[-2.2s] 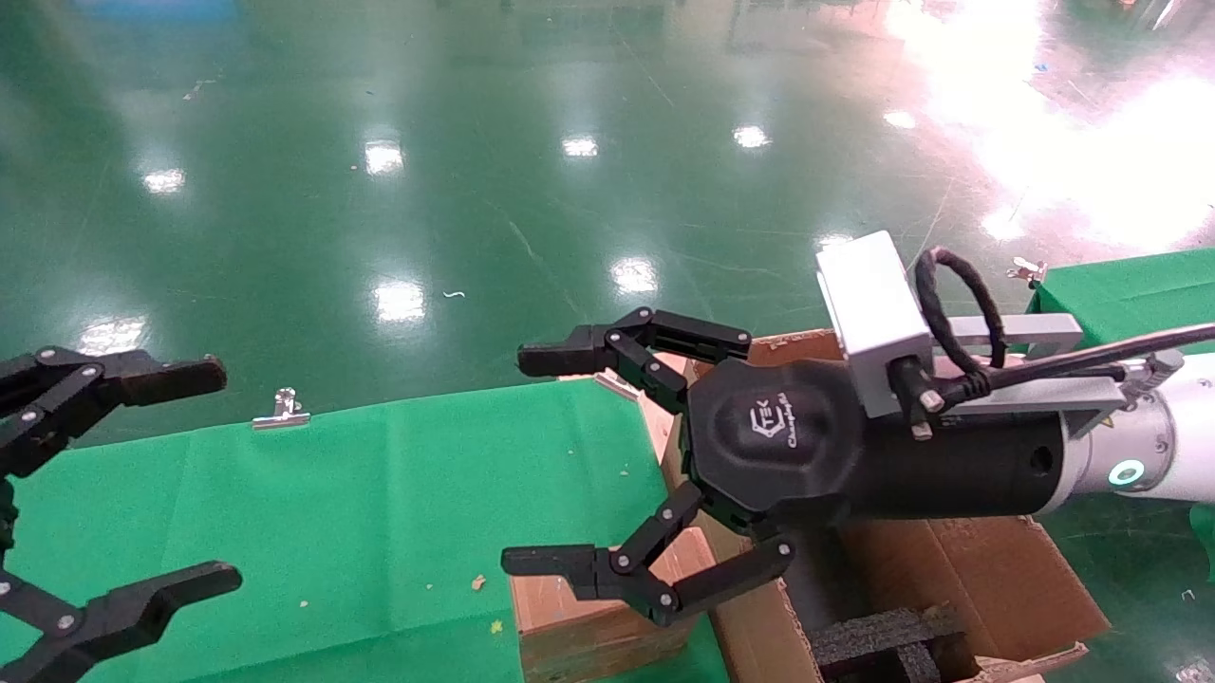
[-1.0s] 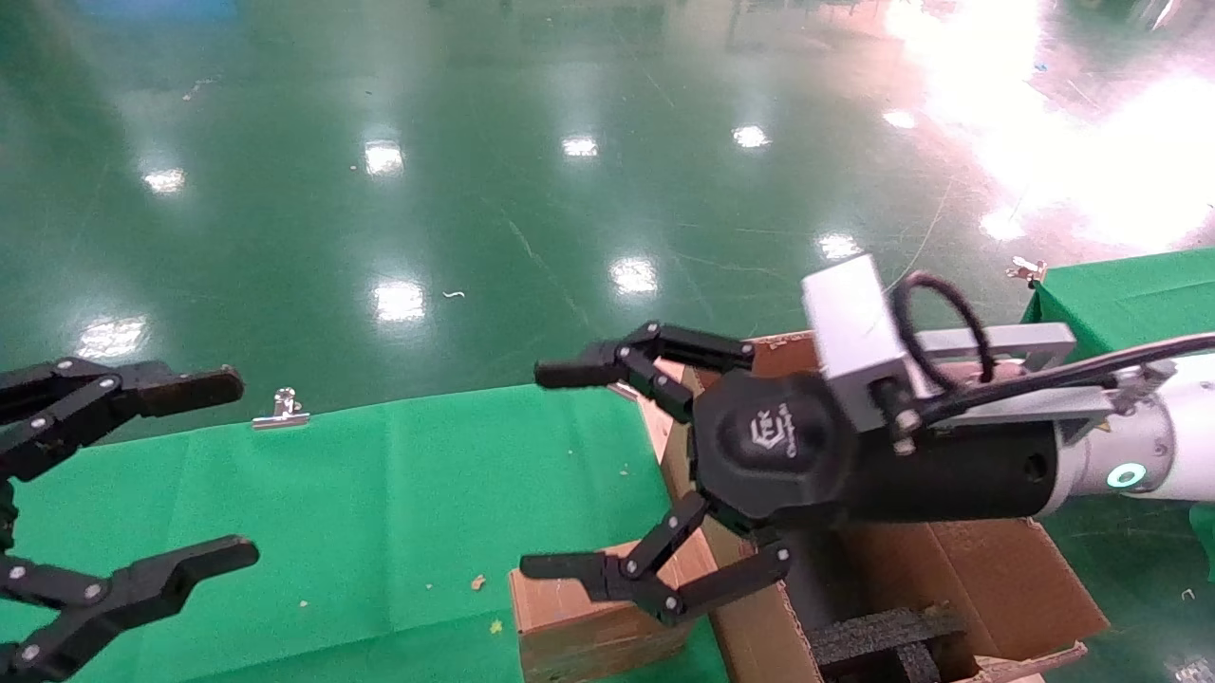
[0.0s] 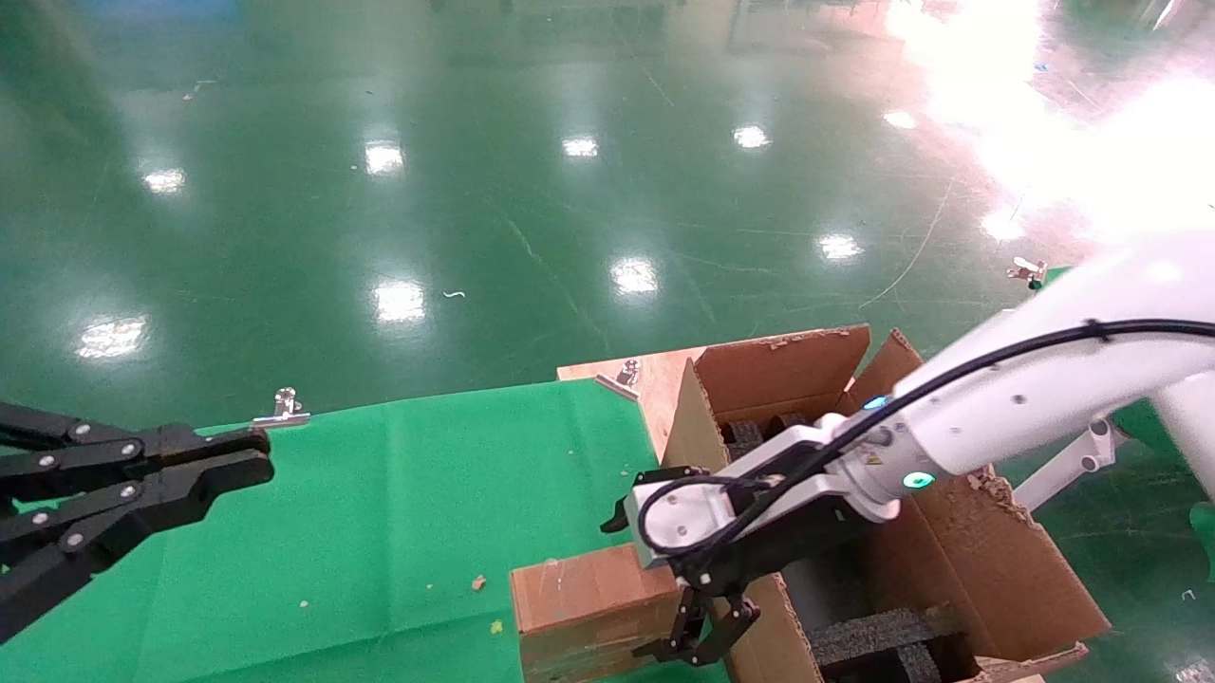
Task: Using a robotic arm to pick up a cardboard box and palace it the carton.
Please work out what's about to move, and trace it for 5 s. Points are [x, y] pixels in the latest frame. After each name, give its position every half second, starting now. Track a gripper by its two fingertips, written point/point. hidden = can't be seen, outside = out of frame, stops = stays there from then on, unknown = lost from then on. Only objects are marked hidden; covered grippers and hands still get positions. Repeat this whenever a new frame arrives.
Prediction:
small brown cardboard box: [607, 605] [607, 605] [607, 605] [607, 605] [595, 581] [575, 448] [656, 318] [846, 336] [962, 432] [980, 489] [973, 507]
robot's left gripper: [117, 509]/[116, 483] [118, 501]/[117, 490] [116, 517]/[113, 475] [100, 564]/[93, 442] [73, 604]/[67, 421] [63, 616]/[58, 416] stops
robot's right gripper: [639, 640]/[612, 542] [645, 637]/[610, 548] [644, 636]/[610, 549] [635, 628]/[610, 561] [616, 592]/[605, 559] [594, 443]/[588, 420] [644, 331]/[641, 308] [856, 310]/[859, 291] [982, 422]/[991, 411] [985, 471]/[997, 467] [965, 461]/[977, 458]

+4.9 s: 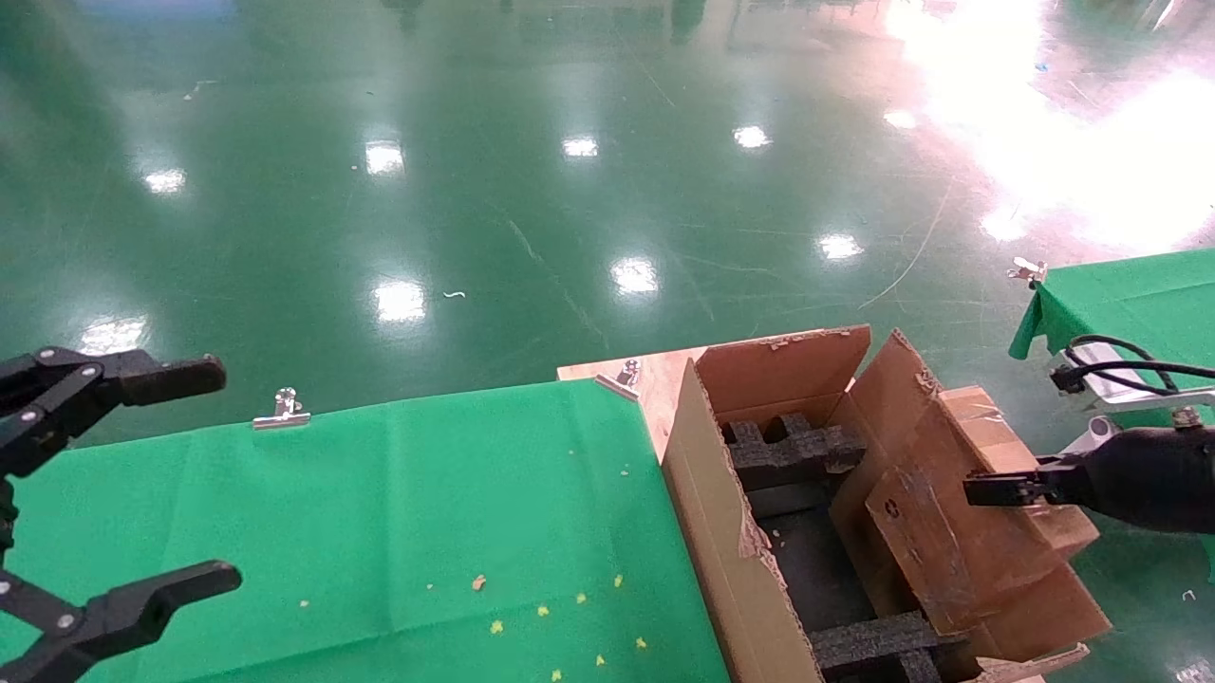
small brown cardboard box: [978, 510] [956, 494] [950, 485] [938, 488] [915, 507] [906, 522] [901, 532] [898, 538] [888, 545] [873, 554] [869, 556]
robot's right gripper: [969, 468]/[981, 465] [954, 430]/[966, 427] [955, 431]/[966, 428] [947, 446]/[958, 444] [916, 470]/[927, 468] [898, 500]/[908, 497] [893, 531]/[903, 527] [892, 536]/[901, 533] [888, 534]/[909, 527] [880, 511]/[921, 495] [803, 419]/[845, 375]

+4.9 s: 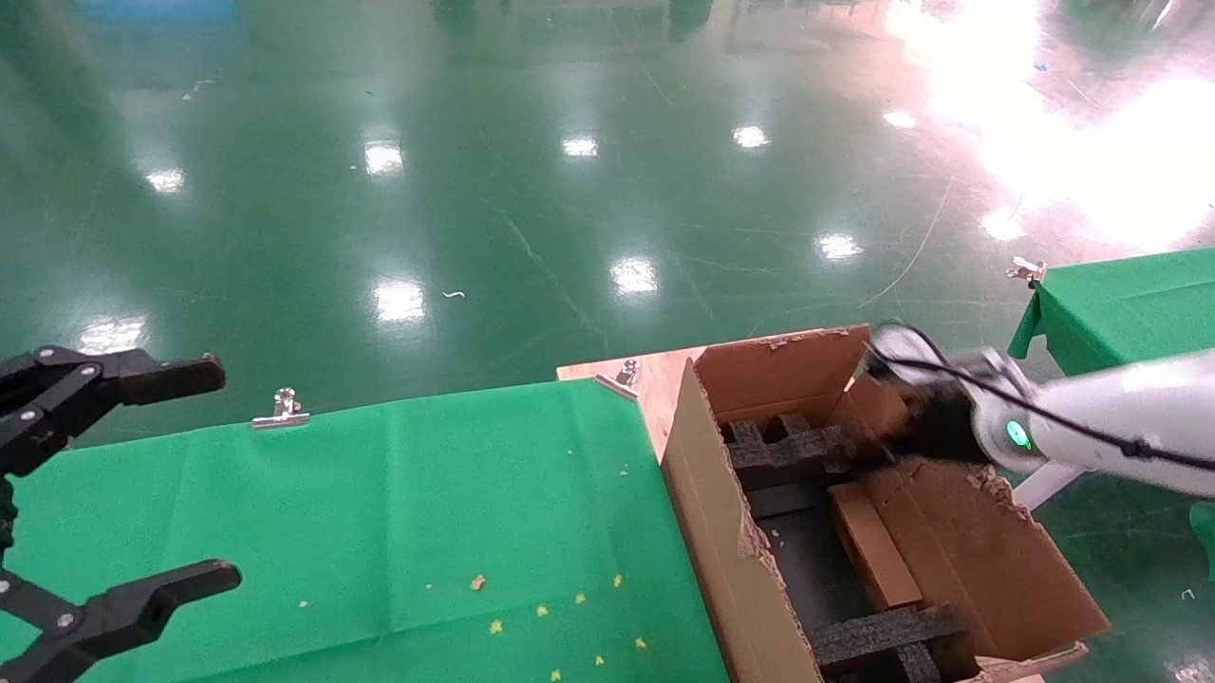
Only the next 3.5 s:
robot's right gripper: [826, 437]/[871, 400] [712, 371]/[745, 307] [668, 344]/[700, 274] [642, 376]/[674, 305] [586, 423]/[616, 344] [535, 467]/[561, 367] [516, 517]/[531, 376] [527, 550]/[533, 378]

